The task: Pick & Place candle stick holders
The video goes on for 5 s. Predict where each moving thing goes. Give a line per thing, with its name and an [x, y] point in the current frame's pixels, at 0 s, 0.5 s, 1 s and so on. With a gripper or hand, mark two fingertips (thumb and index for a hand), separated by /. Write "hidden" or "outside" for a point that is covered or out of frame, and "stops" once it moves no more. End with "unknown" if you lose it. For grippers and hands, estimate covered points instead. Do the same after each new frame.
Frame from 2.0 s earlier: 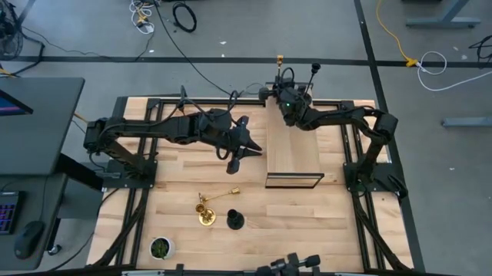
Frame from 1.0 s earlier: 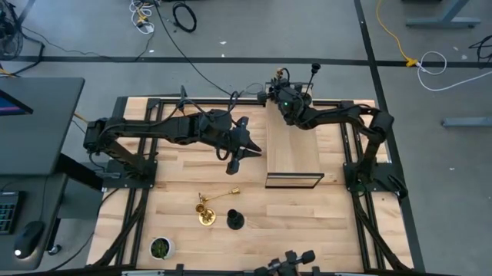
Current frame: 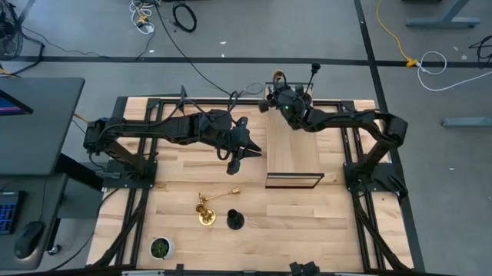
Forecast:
black candlestick holder: [187, 121] [187, 121] [187, 121] [187, 121] [187, 121] [187, 121] [187, 121] [187, 121] [187, 121] [187, 121] [203, 130]
robot's left gripper: [262, 152]/[261, 155] [261, 152]/[261, 155] [257, 153]/[256, 156] [232, 151]/[232, 154] [196, 141]/[198, 143] [182, 131]/[185, 132] [176, 118]/[185, 120] [179, 114]/[188, 116] [187, 114]/[192, 115] [191, 115]/[191, 115] [207, 124]/[207, 124]
robot's right gripper: [269, 88]/[276, 85] [270, 93]/[279, 89] [273, 106]/[280, 101] [271, 155]/[273, 147] [273, 173]/[274, 164] stops

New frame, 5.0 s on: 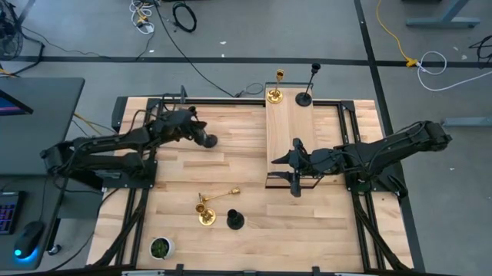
black candlestick holder: [203, 130] [219, 143] [249, 161] [250, 162] [252, 164] [252, 158] [252, 157] [252, 158] [252, 159] [254, 159] [266, 152]
robot's left gripper: [207, 124]/[207, 124] [225, 138]/[225, 139] [256, 159]/[256, 159] [264, 162]/[264, 162] [261, 159]/[261, 159] [260, 158]/[260, 158] [260, 155]/[260, 155] [260, 156]/[260, 156] [261, 157]/[261, 157] [261, 156]/[261, 157] [254, 145]/[254, 159]
robot's right gripper: [272, 172]/[273, 162] [259, 165]/[261, 155] [255, 156]/[258, 147] [250, 160]/[252, 152] [254, 163]/[254, 157] [253, 166]/[253, 160] [254, 166]/[254, 160] [251, 163]/[252, 157] [246, 158]/[247, 158] [249, 157]/[249, 157] [260, 151]/[260, 151]

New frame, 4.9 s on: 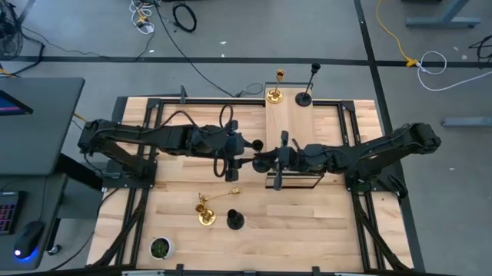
black candlestick holder: [260, 157] [297, 136] [315, 122] [314, 117] stops
robot's right gripper: [255, 156]/[255, 156] [295, 133]/[295, 133] [312, 120]/[312, 120] [309, 112]/[309, 112] [305, 116]/[305, 116] [303, 118]/[303, 118] [304, 119]/[304, 119] [306, 118]/[306, 118] [305, 120]/[306, 118] [304, 121]/[308, 116] [311, 119]/[316, 114]

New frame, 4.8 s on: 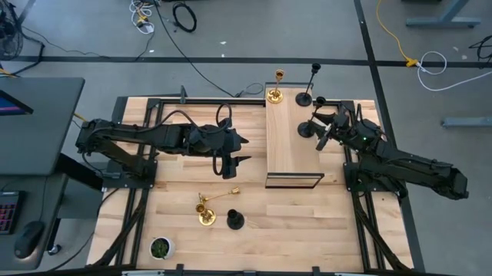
robot's left gripper: [249, 142]/[251, 156] [248, 143]/[249, 157] [246, 144]/[248, 157] [239, 140]/[241, 153] [239, 144]/[241, 156] [239, 154]/[239, 167] [237, 159]/[237, 172] [228, 184]/[224, 197] [209, 178]/[209, 191] [191, 190]/[193, 203] [201, 205]/[203, 218]
robot's right gripper: [308, 120]/[312, 114] [314, 125]/[318, 118] [316, 156]/[314, 150] [320, 180]/[315, 174] [313, 200]/[308, 194] [295, 218]/[292, 211] [278, 227]/[276, 220] stops

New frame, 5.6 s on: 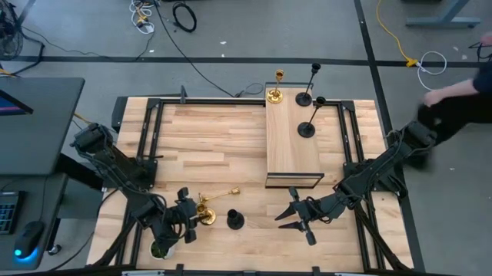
gold candlestick holder: [204, 214] [207, 214] [204, 200] [218, 184] [233, 179] [240, 180] [241, 180] [248, 169] [268, 145] [278, 125] [279, 118]
passer-by's hand: [425, 97]/[426, 105] [369, 36]/[370, 43] outside outside outside outside outside outside outside outside outside
robot's left gripper: [207, 209]/[209, 216] [209, 211]/[209, 211] [208, 198]/[208, 198] [222, 180]/[222, 181] [238, 177]/[238, 178] [247, 178]/[247, 178] [247, 177]/[246, 180] [246, 168]/[246, 178] [234, 158]/[235, 169] stops
robot's right gripper: [278, 227]/[276, 220] [277, 226]/[276, 219] [270, 211]/[269, 204] [261, 191]/[261, 184] [248, 184]/[248, 177] [237, 183]/[238, 176] [238, 181]/[238, 180] [238, 176]/[238, 175] [262, 144]/[262, 144] [279, 120]/[279, 120] [277, 118]/[277, 118]

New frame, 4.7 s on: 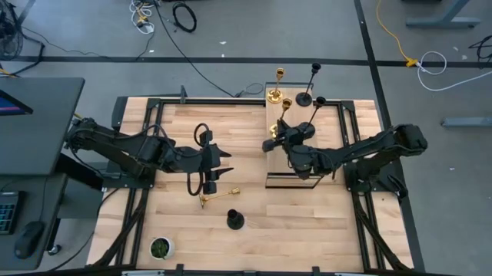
robot's left gripper: [233, 156]/[234, 168] [232, 157]/[233, 168] [232, 157]/[232, 168] [232, 157]/[232, 168] [232, 157]/[232, 168] [231, 159]/[232, 170] [231, 159]/[232, 170] [231, 159]/[232, 170] [230, 159]/[231, 170] [230, 165]/[230, 176] [220, 176]/[221, 186]
robot's right gripper: [279, 119]/[279, 119] [277, 116]/[277, 116] [280, 115]/[280, 115] [280, 113]/[280, 113] [276, 114]/[277, 114] [277, 114]/[282, 113] [277, 115]/[282, 114] [275, 117]/[284, 116] [267, 136]/[280, 130] [265, 187]/[273, 176] [277, 221]/[282, 206]

